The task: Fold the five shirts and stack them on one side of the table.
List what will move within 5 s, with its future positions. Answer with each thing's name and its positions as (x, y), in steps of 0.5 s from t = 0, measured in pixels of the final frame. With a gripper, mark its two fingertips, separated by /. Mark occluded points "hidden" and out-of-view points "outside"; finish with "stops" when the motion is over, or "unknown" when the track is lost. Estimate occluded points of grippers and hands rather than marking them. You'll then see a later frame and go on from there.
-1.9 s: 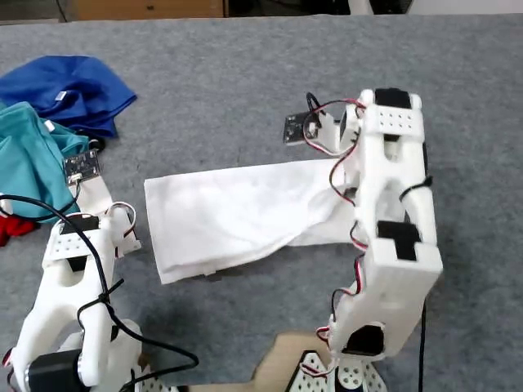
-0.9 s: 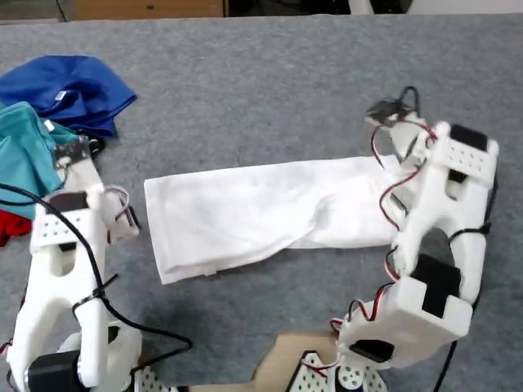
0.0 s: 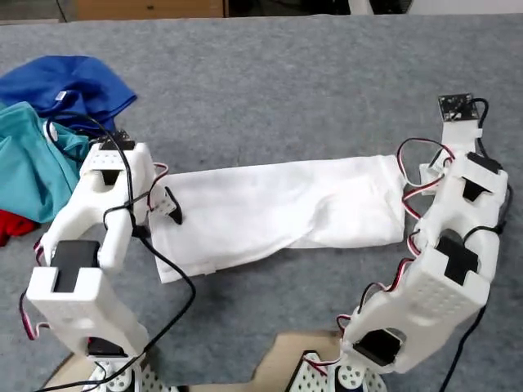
white shirt: (272, 212) (266, 210) (285, 207) (312, 205) (319, 203) stops
left gripper: (180, 224)/(150, 229) (166, 218)/(162, 218) (214, 194)/(209, 194) (307, 191)/(302, 191) (353, 192)/(344, 193) (374, 187)/(354, 192) (349, 180)/(330, 183) (333, 179)/(321, 181) (328, 179)/(318, 180) (324, 178)/(315, 180) (336, 207)/(328, 208)
right gripper: (429, 196)/(437, 199) (430, 196)/(438, 199) (441, 197)/(449, 200) (476, 196)/(484, 200) (476, 196)/(484, 200) (476, 196)/(484, 200) (476, 196)/(484, 200) (482, 196)/(490, 201) (490, 197)/(499, 201) (498, 198)/(507, 202) (498, 198)/(507, 202)

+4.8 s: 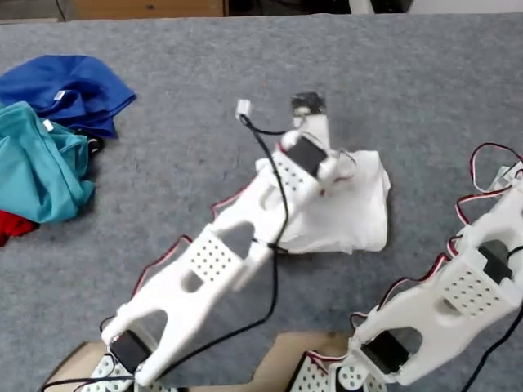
left gripper: (324, 198)/(316, 199) (353, 220)/(345, 221) (362, 227)/(354, 227) (357, 215)/(349, 215) (339, 200)/(331, 201) (275, 174)/(268, 175) (272, 172)/(264, 174) (265, 169)/(257, 170) (261, 167)/(253, 168) (265, 165)/(258, 166) (272, 162)/(265, 163)
right gripper: (498, 198)/(507, 202) (498, 198)/(507, 202) (498, 198)/(507, 202) (498, 198)/(507, 202) (498, 198)/(507, 202) (498, 197)/(506, 201) (490, 193)/(498, 197) (456, 177)/(464, 181) (391, 163)/(398, 167) (369, 162)/(375, 165) (382, 164)/(388, 168)

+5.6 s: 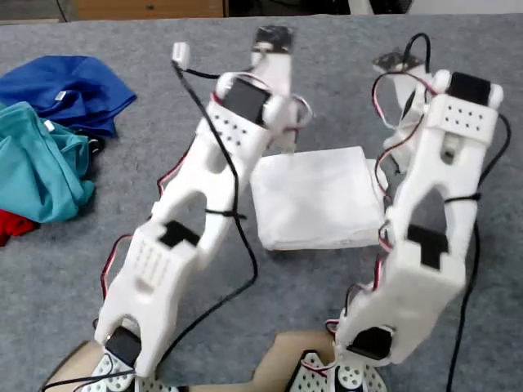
white shirt: (317, 199) (317, 199) (317, 204) (317, 204) (317, 204) (317, 204) (317, 204) (318, 204) (319, 203) (368, 229) (443, 293)
left gripper: (280, 158)/(273, 158) (268, 234)/(261, 231) (266, 249)/(259, 247) (251, 191)/(243, 189) (201, 188)/(188, 188) (148, 211)/(129, 212) (121, 263)/(101, 267) stops
right gripper: (397, 167)/(404, 171) (378, 228)/(385, 230) (384, 234)/(391, 235) (396, 214)/(410, 216) (407, 242)/(424, 247) (380, 245)/(399, 249) (351, 239)/(378, 238) (362, 246)/(377, 243) (366, 246)/(372, 244) (420, 261)/(425, 261) (490, 324)/(495, 327)

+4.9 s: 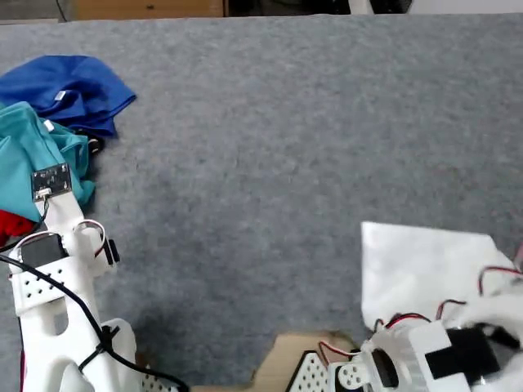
white shirt: (436, 285) (472, 324) (472, 324) (472, 324) (472, 324) (472, 324) (472, 324) (472, 324) (479, 334) (487, 345) (488, 345)
teal shirt: (37, 163) (37, 163) (37, 163) (37, 163) (37, 163) (37, 163) (37, 163) (37, 163) (42, 166) (48, 169) (49, 170)
left gripper: (117, 263)/(98, 269) (117, 263)/(98, 269) (108, 257)/(90, 263) (100, 251)/(82, 256) (93, 241)/(78, 246) (86, 235)/(71, 236) (84, 236)/(69, 236) (88, 240)/(73, 239) (91, 243)/(76, 242) (90, 243)/(76, 242) (57, 221)/(43, 223)
right gripper: (484, 315)/(489, 318) (516, 361)/(521, 365) (484, 305)/(495, 311) (452, 249)/(469, 256) (401, 237)/(419, 242) (365, 255)/(379, 256) (356, 267)/(369, 266) (353, 274)/(367, 273) (351, 278)/(365, 277) stops

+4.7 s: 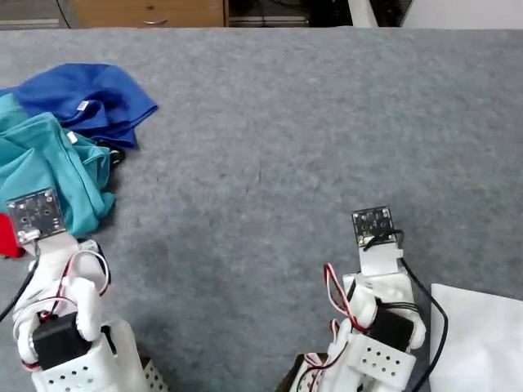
teal shirt: (49, 170) (49, 170) (49, 170) (49, 171) (50, 171) (51, 170) (53, 170) (83, 166) (146, 184) (192, 242) (204, 257)
left gripper: (89, 243)/(75, 242) (36, 207)/(21, 211) (31, 194)/(16, 199) (26, 182)/(10, 188) (24, 173)/(9, 179) (28, 168)/(16, 173) (31, 162)/(23, 166) (83, 154)/(75, 157) (158, 153)/(139, 157) (162, 173)/(116, 181) (79, 236)/(32, 250)
right gripper: (351, 278)/(365, 277) (351, 278)/(365, 277) (351, 278)/(365, 277) (351, 278)/(365, 276) (350, 259)/(363, 257) (346, 214)/(358, 209) (342, 169)/(354, 162) (355, 133)/(367, 127) (365, 128)/(384, 124) (330, 146)/(362, 143) (201, 209)/(224, 190)

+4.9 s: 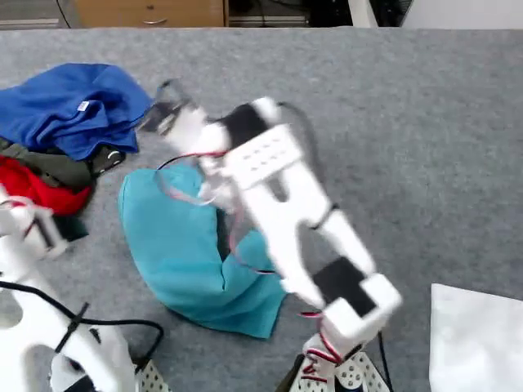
teal shirt: (204, 257) (204, 257) (214, 247) (286, 212) (318, 200) (323, 203) (324, 203) (324, 203) (331, 192) (374, 183) (398, 198)
left gripper: (87, 232)/(39, 245) (47, 250)/(3, 269) (47, 250)/(3, 269) (86, 243)/(39, 259) (105, 239)/(57, 254) (109, 238)/(62, 253) (112, 242)/(64, 254) (112, 243)/(65, 255) (131, 241)/(83, 252) (203, 209)/(156, 219) (241, 183)/(194, 194)
right gripper: (204, 204)/(230, 187) (186, 226)/(203, 203) (226, 188)/(232, 183) (344, 178)/(351, 175) (355, 160)/(369, 157) (297, 138)/(319, 133) (285, 137)/(299, 132) (288, 134)/(295, 130) (327, 94)/(334, 91) (416, 72)/(424, 67) (486, 71)/(494, 68)

